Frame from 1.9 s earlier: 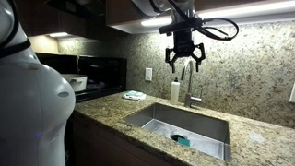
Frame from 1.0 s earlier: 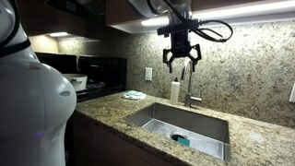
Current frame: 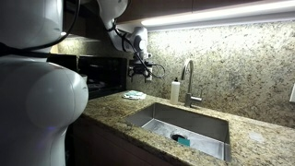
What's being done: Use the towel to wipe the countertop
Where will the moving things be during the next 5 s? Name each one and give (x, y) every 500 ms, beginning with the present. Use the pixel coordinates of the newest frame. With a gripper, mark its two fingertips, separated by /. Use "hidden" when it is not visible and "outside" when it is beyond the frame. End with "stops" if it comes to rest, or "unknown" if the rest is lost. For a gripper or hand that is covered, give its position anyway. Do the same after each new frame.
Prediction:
gripper: (145, 83)/(133, 83) (144, 82)/(132, 82) (138, 83)/(127, 83) (136, 83)/(125, 84) (136, 83)/(125, 83) (134, 86)/(124, 88) (132, 93)/(122, 94) (132, 96)/(126, 96) (128, 97)/(127, 97) (125, 99)/(124, 99) (125, 102)/(124, 102)

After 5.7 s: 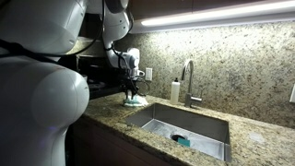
white and teal towel: (136, 101) (136, 101) (136, 101) (136, 101) (136, 102) (136, 102) (136, 103) (134, 103) (124, 100) (115, 98) (116, 98)
gripper: (132, 99)/(128, 98) (139, 88)/(129, 87) (140, 92)/(129, 90) (134, 98)/(124, 97) (134, 103)/(124, 101) (135, 103)/(130, 102) (138, 105)/(136, 105) (129, 104)/(129, 104) (115, 101)/(115, 101) (109, 99)/(109, 99) (111, 100)/(111, 100)

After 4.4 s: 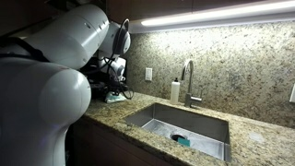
white and teal towel: (115, 98) (116, 98) (120, 101) (129, 104) (128, 105) (121, 104) (112, 101) (105, 99) (105, 99) (107, 100) (112, 103)
gripper: (110, 99)/(110, 99) (110, 99)/(110, 99) (117, 102)/(116, 102) (124, 106)/(124, 106) (123, 107)/(123, 106) (119, 106)/(119, 106) (106, 103)/(106, 103) (99, 101)/(99, 101) (99, 100)/(99, 100) (101, 99)/(100, 99) (104, 101)/(104, 101)

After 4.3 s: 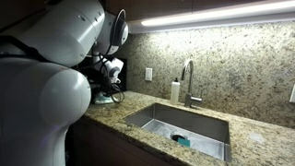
white and teal towel: (105, 99) (110, 102) (114, 104) (119, 107) (121, 110) (115, 109) (107, 106) (99, 102) (98, 102) stops
gripper: (100, 99)/(100, 99) (102, 99)/(102, 99) (108, 103)/(108, 103) (117, 107)/(117, 107) (119, 111)/(119, 111) (111, 110)/(111, 110) (101, 107)/(100, 106) (92, 104)/(92, 104) (88, 102)/(88, 102) (89, 102)/(88, 101) (90, 101)/(90, 101)

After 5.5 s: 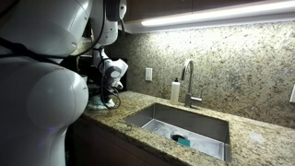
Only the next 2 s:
white and teal towel: (100, 103) (111, 107) (114, 109) (112, 110) (102, 109)
gripper: (97, 103)/(97, 103) (107, 107)/(107, 107) (114, 111)/(113, 111) (109, 110)/(109, 110) (95, 107)/(95, 107)

